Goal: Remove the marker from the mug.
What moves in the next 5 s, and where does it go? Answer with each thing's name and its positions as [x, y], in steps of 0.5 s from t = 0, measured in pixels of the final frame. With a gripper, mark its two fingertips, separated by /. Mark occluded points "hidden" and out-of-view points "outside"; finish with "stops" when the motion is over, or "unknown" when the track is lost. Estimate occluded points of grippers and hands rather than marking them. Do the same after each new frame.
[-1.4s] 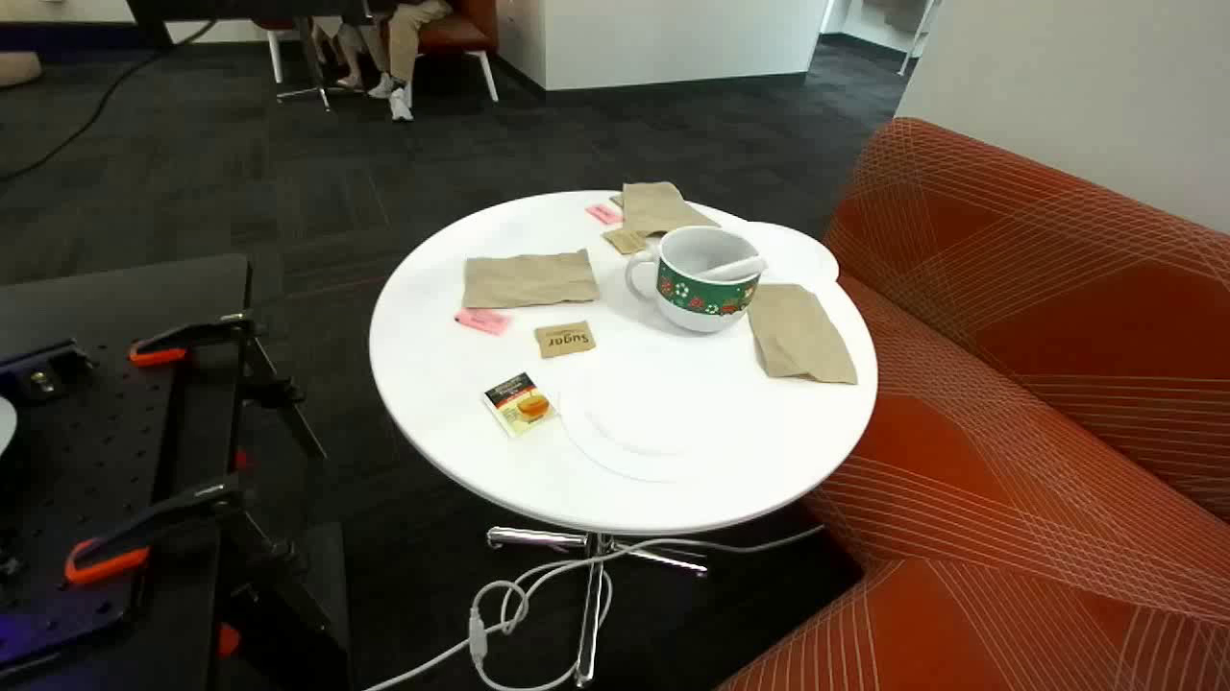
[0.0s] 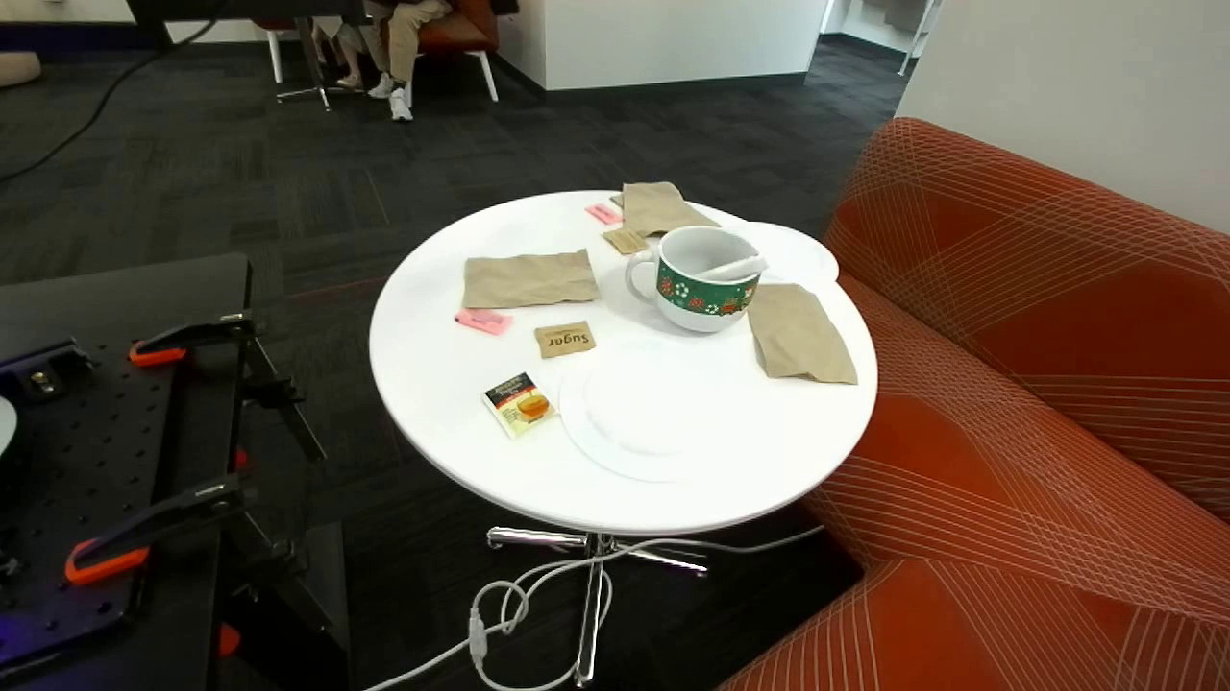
white marker with black cap: [715, 274] [715, 274] [715, 274] [715, 274] [715, 274] [715, 274] [715, 274] [715, 274] [715, 274] [718, 262] [722, 244]
gripper: [513, 8]/outside [596, 93]/[633, 49] [628, 125]/[665, 84] [627, 127]/[663, 87] [642, 159]/[676, 124] [672, 207]/[703, 172] [693, 245]/[717, 210] [687, 260]/[709, 227] [696, 270]/[715, 242] [705, 288]/[720, 265] [717, 288]/[721, 281]

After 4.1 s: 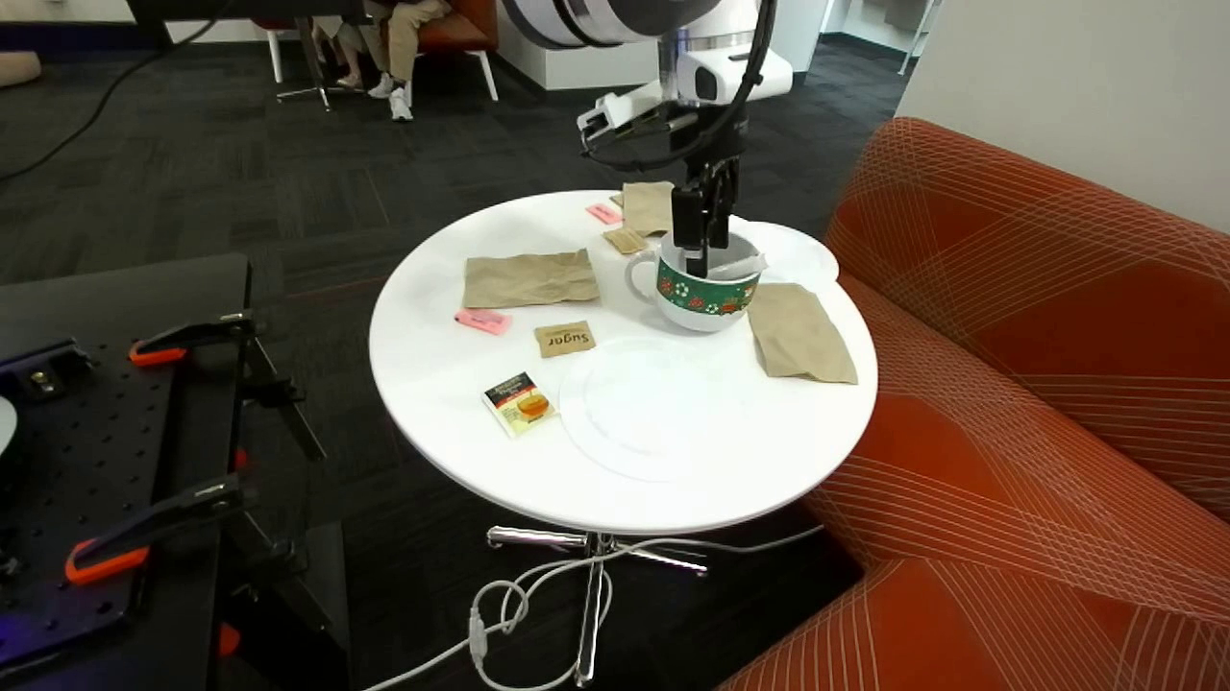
white marker with black cap: [715, 274] [719, 257] [723, 239] [727, 217] [713, 146] [634, 135] [557, 150] [533, 182] [545, 198] [550, 207] [553, 227]
gripper: [698, 275]/[717, 247] [710, 292]/[721, 274] [718, 284]/[722, 277] [725, 234]/[730, 227] [715, 162]/[720, 156] [628, 138]/[631, 132] [553, 163]/[552, 157] [537, 197]/[531, 192] [550, 202]/[540, 197] [556, 209]/[546, 203] [569, 216]/[545, 204]

